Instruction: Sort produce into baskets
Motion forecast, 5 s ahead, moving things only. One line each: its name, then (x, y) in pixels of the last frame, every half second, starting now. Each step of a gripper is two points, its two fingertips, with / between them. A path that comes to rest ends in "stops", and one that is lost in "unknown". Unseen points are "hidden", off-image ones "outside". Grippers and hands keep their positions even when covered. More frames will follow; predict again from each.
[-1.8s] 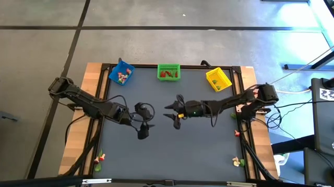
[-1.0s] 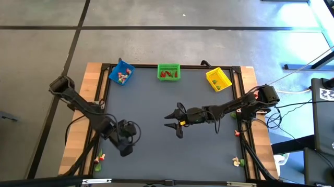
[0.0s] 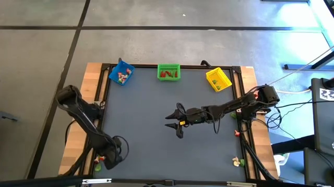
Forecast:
robot's left gripper: (102, 152)/(106, 160) (100, 153)/(105, 161) (101, 157)/(105, 164) (103, 158)/(104, 161) (103, 158)/(103, 161) (112, 150)/(113, 152) (125, 130)/(126, 133) (132, 106)/(134, 108) (128, 86)/(130, 89) (122, 77)/(125, 79) (119, 71)/(121, 72)

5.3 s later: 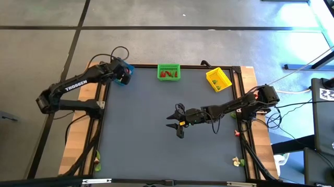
robot's left gripper: (116, 70)/(120, 71) (116, 70)/(121, 73) (129, 78)/(133, 82) (136, 91)/(139, 95) (137, 105)/(140, 111) (134, 121)/(135, 127) (126, 138)/(125, 145) (111, 151)/(109, 158) (103, 152)/(99, 158) (100, 152)/(95, 158) (100, 153)/(97, 157)

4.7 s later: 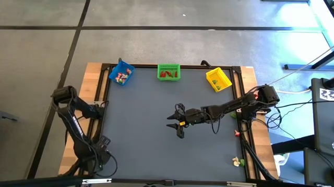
robot's left gripper: (100, 152)/(95, 157) (100, 153)/(98, 156) (102, 154)/(101, 156) (124, 142)/(123, 144) (142, 128)/(142, 130) (153, 116)/(154, 118) (163, 120)/(164, 122) (164, 120)/(164, 122) (164, 120)/(164, 122) (162, 117)/(164, 123) (149, 114)/(150, 122)
robot's right gripper: (166, 125)/(167, 119) (166, 125)/(167, 119) (167, 126)/(167, 119) (166, 126)/(167, 119) (163, 127)/(164, 117) (161, 127)/(161, 118) (160, 127)/(160, 117) (160, 124)/(160, 119) stops

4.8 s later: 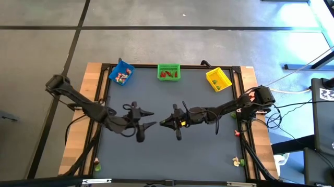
green toy pepper: (163, 122) (164, 112) (166, 102) (171, 90) (174, 80) (177, 74) (174, 75) (172, 75) (169, 76) stops
robot's left gripper: (155, 114)/(157, 122) (147, 116)/(149, 124) (150, 118)/(151, 126) (150, 118)/(151, 126) (150, 117)/(152, 124) (150, 115)/(152, 123) (150, 116)/(152, 123) (150, 114)/(152, 122) (150, 113)/(152, 121) (150, 113)/(152, 121) (149, 124)/(150, 132)
robot's right gripper: (160, 124)/(160, 123) (160, 117)/(160, 117) (164, 102)/(164, 102) (168, 91)/(169, 90) (172, 81)/(173, 80) (175, 75)/(176, 74) (172, 66)/(173, 66) (173, 75)/(174, 75) (173, 75)/(175, 74) (168, 80)/(170, 77) (167, 112)/(167, 108)

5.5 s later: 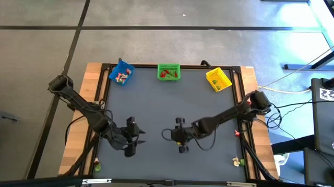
robot's left gripper: (145, 134)/(145, 142) (143, 141)/(143, 149) (126, 155)/(126, 163) (112, 159)/(111, 168) (101, 157)/(99, 165) (98, 158)/(95, 166) (97, 157)/(94, 164) (97, 160)/(96, 163) (97, 159)/(97, 161) (106, 151)/(106, 153) (123, 133)/(123, 135)

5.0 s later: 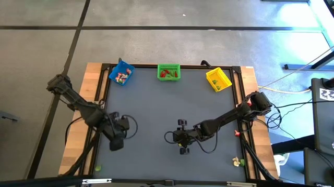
robot's left gripper: (123, 133)/(123, 135) (133, 107)/(134, 109) (130, 85)/(131, 87) (119, 72)/(121, 73) (114, 64)/(116, 65) (114, 65)/(117, 66) (116, 67)/(122, 70) (131, 83)/(134, 88) (136, 104)/(138, 110) (132, 123)/(133, 129) (122, 141)/(123, 147)

